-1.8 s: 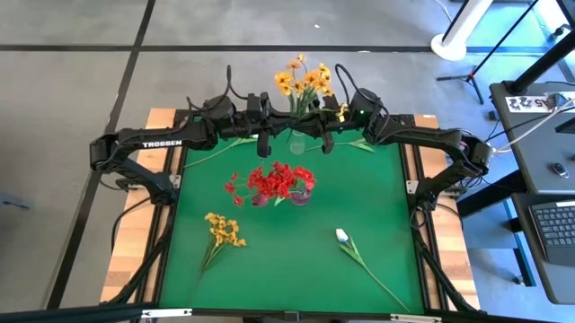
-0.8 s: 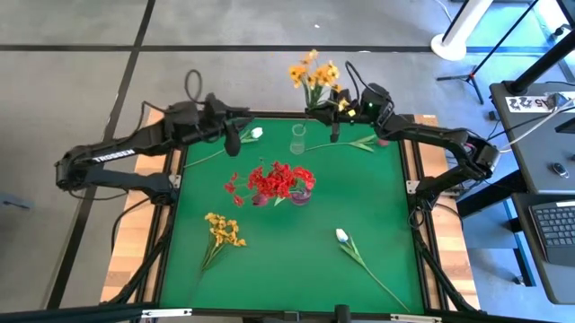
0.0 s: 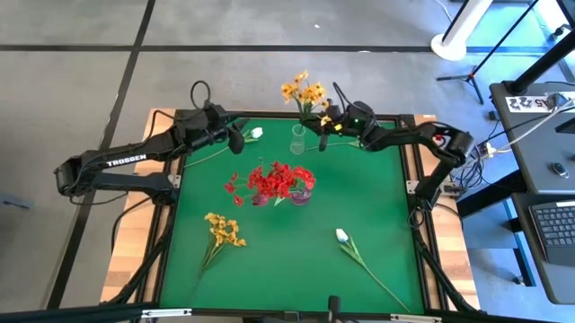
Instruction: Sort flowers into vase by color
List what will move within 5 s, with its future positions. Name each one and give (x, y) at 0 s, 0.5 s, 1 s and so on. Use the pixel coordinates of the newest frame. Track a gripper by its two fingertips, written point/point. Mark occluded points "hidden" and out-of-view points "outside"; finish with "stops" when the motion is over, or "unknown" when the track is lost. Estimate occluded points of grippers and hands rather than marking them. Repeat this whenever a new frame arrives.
yellow flower bunch: (305, 101) (298, 111) (301, 125) stops
white tulip: (234, 144) (234, 144) (234, 144) (234, 144) (234, 144) (234, 144) (233, 108) (237, 82) (262, 102) (276, 115) (279, 118)
robot's left gripper: (244, 113)/(249, 119) (243, 115)/(249, 121) (236, 126)/(242, 130) (233, 138)/(238, 142) (233, 144)/(239, 149) (233, 145)/(237, 149) (238, 123)/(238, 123) (238, 89)/(238, 89) (267, 110)/(267, 110) (279, 123)/(279, 123) (285, 128)/(285, 128)
robot's right gripper: (300, 121)/(301, 120) (300, 125)/(302, 120) (305, 130)/(309, 116) (324, 130)/(326, 114) (328, 131)/(330, 115) (328, 134)/(330, 118) (339, 130)/(339, 113) (332, 128)/(330, 112) (310, 136)/(306, 119) (282, 135)/(280, 119) (278, 134)/(276, 118)

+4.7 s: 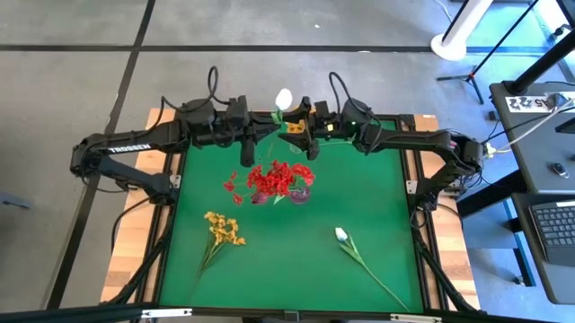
white tulip: (278, 118) (280, 117) (283, 116) (309, 90) (339, 67) (346, 60) (327, 74) (314, 90) (307, 100) (305, 106) (313, 120)
robot's left gripper: (280, 126)/(280, 126) (286, 128)/(286, 128) (280, 118)/(282, 123) (255, 105)/(261, 114) (246, 101)/(252, 109) (246, 101)/(252, 108) (255, 117)/(259, 123) (255, 122)/(260, 128) stops
robot's right gripper: (278, 133)/(277, 117) (277, 133)/(276, 122) (278, 127)/(278, 127) (299, 102)/(299, 102) (330, 78)/(330, 78) (345, 61)/(345, 61) (320, 86)/(320, 86) (305, 104)/(305, 104) (304, 109)/(304, 109) (304, 114)/(304, 113) (309, 112)/(308, 100)

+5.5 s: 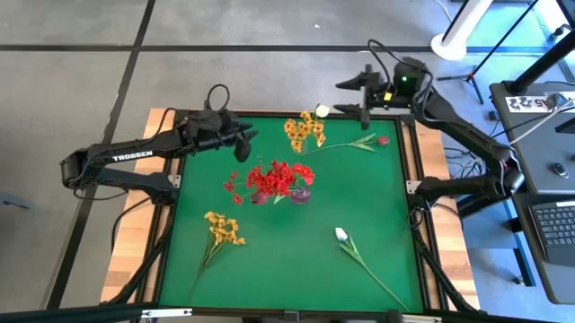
dark pink tulip: (356, 144) (356, 144) (356, 144) (356, 144) (361, 134) (372, 109) (372, 80) (355, 76) (318, 106) (303, 117) (295, 121)
robot's left gripper: (253, 126)/(258, 132) (252, 128)/(256, 135) (251, 129)/(256, 136) (252, 131)/(257, 138) (251, 133)/(255, 140) (251, 132)/(255, 139) (244, 105)/(249, 113) (250, 108)/(251, 118) (259, 114)/(259, 124) (277, 126)/(278, 132) (279, 127)/(281, 133)
robot's right gripper: (333, 106)/(336, 86) (344, 132)/(350, 121) (352, 147)/(361, 136) (355, 148)/(360, 136) (358, 145)/(359, 143) (374, 123)/(375, 123) (381, 86)/(381, 85) (359, 71)/(359, 71) (319, 104)/(319, 104) (297, 118)/(297, 118) (294, 119)/(294, 119)

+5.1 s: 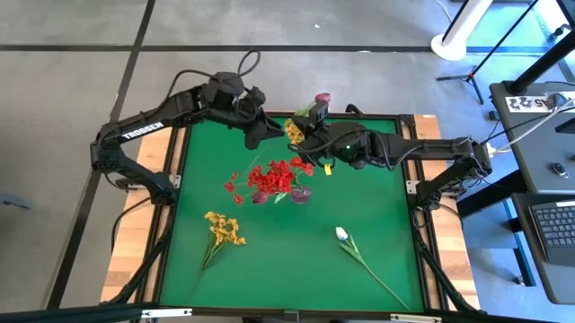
dark pink tulip: (293, 122) (291, 125) (289, 127) (288, 127) (290, 124) (293, 119) (299, 113) (305, 108) (320, 115) (325, 116) (341, 114)
robot's left gripper: (281, 129)/(283, 135) (283, 129)/(285, 134) (283, 128)/(285, 134) (282, 126)/(285, 132) (283, 128)/(283, 128) (282, 122)/(282, 122) (275, 100)/(275, 100) (295, 115)/(295, 115) (309, 124)/(309, 124) (309, 124)/(309, 124) (291, 107)/(292, 112)
robot's right gripper: (294, 119)/(294, 119) (294, 122)/(294, 122) (290, 126)/(290, 126) (290, 125)/(290, 125) (290, 123)/(290, 123) (297, 121)/(299, 111) (315, 132)/(317, 115) (315, 121)/(315, 106) (309, 125)/(308, 111) (308, 121)/(307, 120) (320, 115)/(320, 115)

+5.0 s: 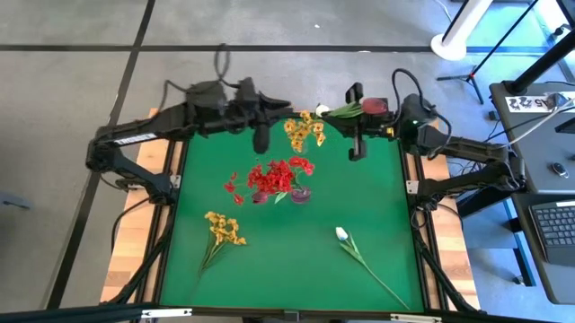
dark pink tulip: (341, 114) (340, 125) (338, 137) (335, 148) (330, 159) (323, 167) (320, 172) (317, 173) (309, 162) (296, 159) (296, 159)
red flower bunch: (273, 179) (273, 179) (273, 179) (273, 179) (273, 179) (275, 179) (284, 177) stops
dark pink tulip: (271, 195) (271, 195) (271, 195) (271, 195) (271, 195) (271, 193) (278, 191) stops
robot's left gripper: (291, 107)/(292, 112) (252, 106)/(256, 114) (238, 119)/(242, 126) (228, 124)/(232, 131) stops
robot's right gripper: (320, 115)/(320, 115) (344, 119)/(344, 119) (331, 139)/(331, 139) (325, 155)/(325, 154) (319, 164)/(319, 164) (314, 171)/(314, 171) (314, 174)/(314, 174) (308, 178)/(309, 177) (317, 184)/(316, 174) (330, 180)/(330, 165) (345, 195)/(346, 180)

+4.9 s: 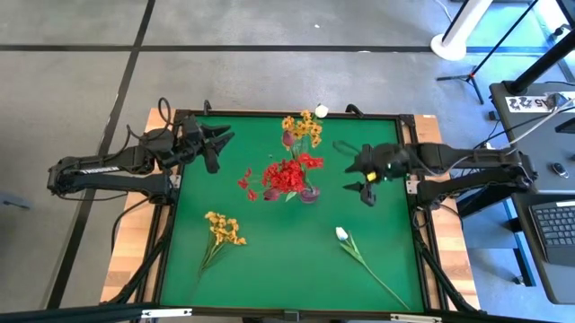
white tulip: (362, 261) (362, 261) (362, 261) (362, 261) (360, 255) (357, 233) (358, 201) (360, 168) (355, 129) (352, 81) (338, 73)
robot's left gripper: (231, 127)/(234, 133) (231, 128)/(234, 133) (236, 136)/(239, 141) (241, 150)/(242, 156) (241, 154)/(241, 160) (239, 152)/(239, 159) (239, 151)/(239, 158) (239, 151)/(240, 158) (239, 146)/(241, 153) (234, 134)/(238, 140) (239, 134)/(243, 140)
robot's right gripper: (343, 187)/(344, 173) (350, 225)/(351, 210) (357, 252)/(364, 239) (356, 268)/(364, 256) (362, 260)/(363, 257) (353, 252)/(353, 251) (344, 238)/(344, 237) (351, 185)/(351, 184) (342, 131)/(343, 131) (351, 78)/(351, 78) (329, 79)/(329, 78)

